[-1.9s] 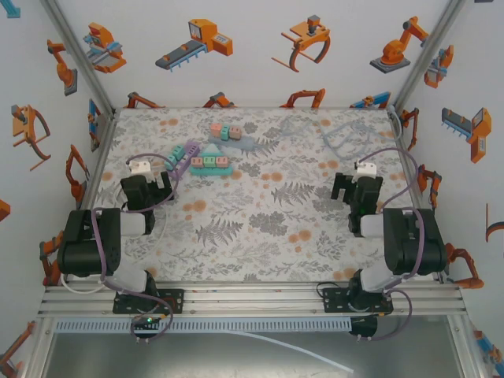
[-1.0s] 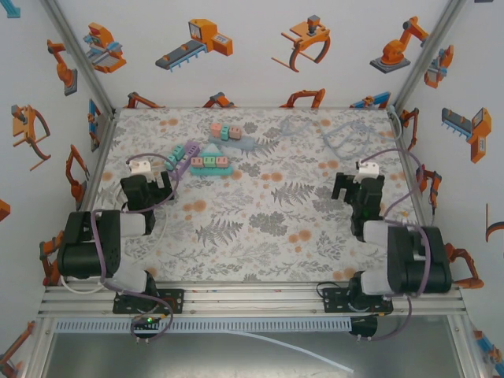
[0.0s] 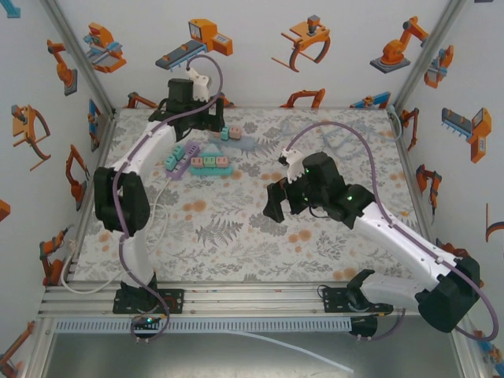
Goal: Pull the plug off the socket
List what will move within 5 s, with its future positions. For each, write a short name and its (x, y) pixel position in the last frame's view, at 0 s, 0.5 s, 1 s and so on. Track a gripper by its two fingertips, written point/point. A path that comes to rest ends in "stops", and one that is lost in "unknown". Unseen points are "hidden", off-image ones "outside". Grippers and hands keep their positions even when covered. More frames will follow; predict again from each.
teal triangular power strip: (211, 163) (211, 163) (218, 181) (231, 209) (237, 216) stops
pink cube plug: (222, 162) (222, 162) (229, 179) (244, 206) (251, 215) (252, 217) hidden (251, 220) stops
green cube plug: (209, 162) (209, 162) (217, 181) (231, 208) (237, 216) (239, 218) stops
pink cube plug: (197, 162) (197, 162) (204, 182) (218, 210) (224, 218) stops
robot's left gripper: (200, 108)/(225, 113) (203, 132)/(224, 133) (205, 148)/(219, 146) (216, 185)/(230, 179) (219, 178)/(239, 171) (214, 166)/(231, 171) (220, 182)/(235, 186) (226, 191)/(239, 194) (231, 199)/(242, 201) stops
robot's right gripper: (261, 198)/(283, 185) (268, 196)/(292, 188) (269, 196)/(293, 190) (270, 197)/(295, 192) (273, 195)/(299, 189) (259, 221)/(267, 192) (246, 227)/(245, 210) (241, 222)/(241, 213) stops

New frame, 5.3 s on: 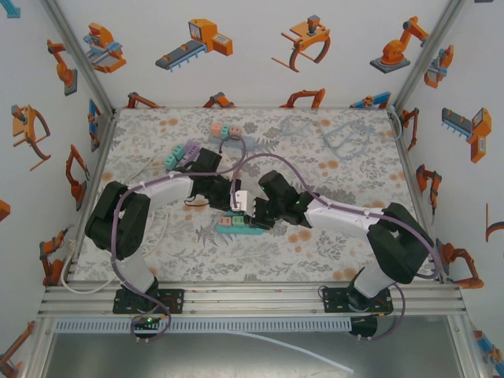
pink cube plug: (252, 220) (253, 218) (269, 205) (284, 192) (280, 215) (276, 237) stops
robot's left gripper: (233, 201)/(244, 202) (234, 201)/(244, 202) (230, 199)/(240, 199) (223, 177)/(241, 181) (216, 191)/(235, 203) (209, 192)/(230, 203) (205, 193)/(229, 203) (193, 194)/(220, 199) (185, 187)/(212, 188) (196, 188)/(221, 188) (216, 197)/(233, 196)
robot's right gripper: (240, 223)/(241, 214) (240, 220)/(240, 211) (241, 185)/(247, 177) (291, 175)/(298, 177) (294, 209)/(299, 214) (281, 222)/(286, 226) (282, 223)/(290, 231) (287, 200)/(299, 203) (251, 215)/(256, 201) (239, 230)/(238, 215) (233, 226)/(232, 217)

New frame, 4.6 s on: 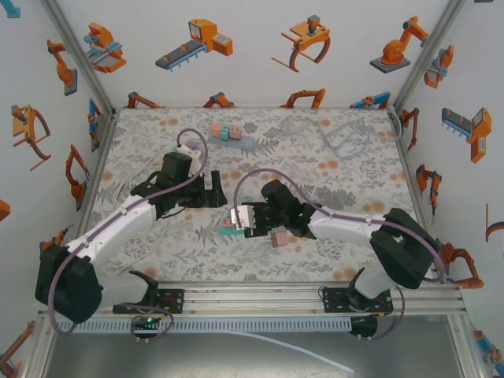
green cube plug: hidden hidden hidden (243, 223) (243, 222) (239, 208) (271, 208) (299, 220) (301, 231) (301, 237) (303, 239)
robot's left gripper: (200, 188)/(223, 188) (219, 196)/(235, 196) (228, 201)/(238, 201) (229, 203)/(238, 203) (228, 203)/(238, 203) (228, 202)/(238, 203) (225, 188)/(239, 190) (222, 181)/(235, 189) (210, 197)/(230, 213) stops
robot's right gripper: (237, 229)/(236, 215) (233, 226)/(232, 217) (233, 226)/(232, 217) (233, 225)/(233, 216) (233, 224)/(233, 215) (231, 209)/(233, 200) (266, 188)/(273, 184) (307, 207)/(313, 210) (307, 223)/(311, 229) (306, 225)/(311, 232) (313, 229)/(321, 238)

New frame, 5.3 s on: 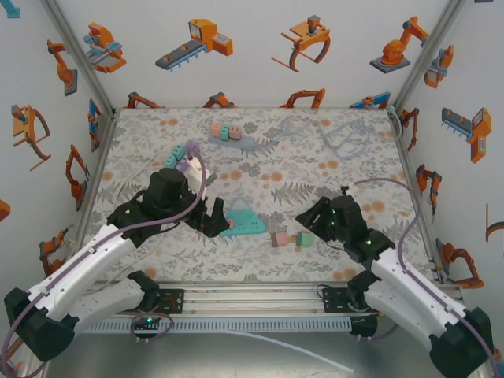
teal triangular power strip: (241, 220) (241, 220) (241, 220) (240, 220) (238, 220) (234, 221) stops
robot's left gripper: (209, 197)/(230, 212) (221, 198)/(237, 223) (231, 208)/(237, 230) (236, 212)/(239, 225) (238, 216)/(239, 225) (232, 215)/(234, 224) (228, 218)/(231, 227) (228, 217)/(231, 226) (225, 209)/(229, 218) (204, 196)/(213, 202) (208, 216)/(213, 214)
robot's right gripper: (306, 208)/(315, 215) (249, 192)/(262, 192) (241, 200)/(253, 199) (238, 199)/(251, 199) (235, 199)/(249, 197) (232, 199)/(246, 196) (226, 209)/(242, 205) (225, 214)/(246, 209) (226, 215)/(247, 209) (227, 209)/(251, 204) (263, 180)/(287, 184)

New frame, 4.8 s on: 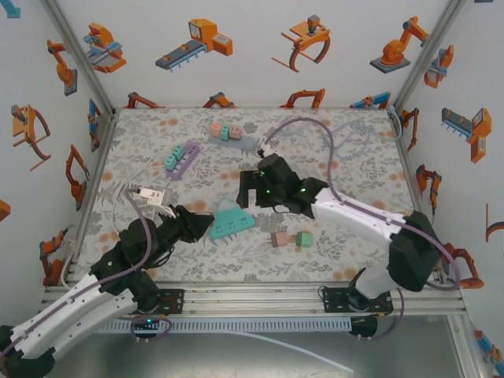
pink cube plug: (208, 220) (236, 240) (255, 240) stops
purple power strip: (184, 161) (184, 161) (184, 161) (184, 161) (184, 161) (184, 161) (184, 161) (185, 161) (202, 166) (232, 182) (247, 190)
teal cube plug: (178, 152) (178, 152) (178, 152) (178, 152) (178, 152) (178, 152) (178, 152) (180, 154) (196, 158) hidden hidden
teal cube plug: (170, 162) (170, 162) (170, 162) (170, 162) (170, 162) (170, 162) (170, 162) (172, 164) (186, 167) (216, 178) (231, 182)
robot's left gripper: (197, 204)/(204, 205) (233, 227)/(239, 225) (252, 226)/(258, 224) (251, 224)/(263, 220) (225, 198)/(242, 193) (170, 144)/(193, 142) (172, 140)/(196, 146) (185, 148)/(196, 151) (205, 150)/(214, 157) (248, 168)/(251, 180) (262, 183)/(263, 195)
robot's right gripper: (240, 186)/(264, 185) (275, 185)/(298, 191) (276, 184)/(299, 191) (278, 183)/(301, 190) (280, 182)/(303, 188) (283, 179)/(306, 185) (289, 176)/(314, 181) (290, 177)/(314, 181) (290, 176)/(314, 181) (292, 176)/(317, 181) (301, 179)/(325, 184)

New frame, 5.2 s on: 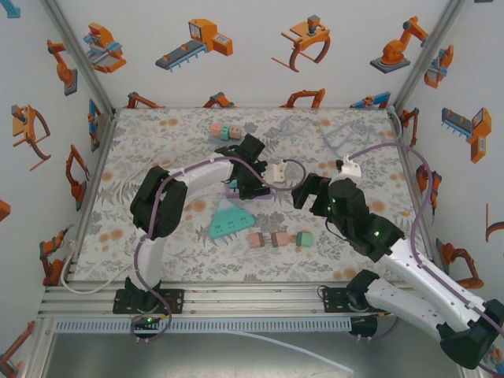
teal cube plug: hidden (250, 183) (250, 183) (250, 183) (250, 183) (250, 183) (250, 182) (249, 181) (249, 179) (255, 172) (273, 172)
robot's left gripper: (263, 182)/(263, 196) (263, 169)/(266, 187) (237, 158)/(250, 173) (195, 171)/(209, 167) (202, 178)/(215, 172) (208, 179)/(219, 174) (215, 181)/(224, 177) (217, 181)/(224, 178) (218, 180)/(224, 177) (217, 180)/(224, 177) (213, 165)/(222, 162)
robot's right gripper: (302, 179)/(326, 185) (302, 180)/(327, 185) (280, 166)/(308, 160) (248, 185)/(256, 159) (245, 192)/(245, 173) (241, 187)/(241, 176) (240, 184)/(240, 176) (239, 183)/(239, 175) (238, 180)/(239, 173) (243, 169)/(246, 160) (280, 161)/(287, 159)

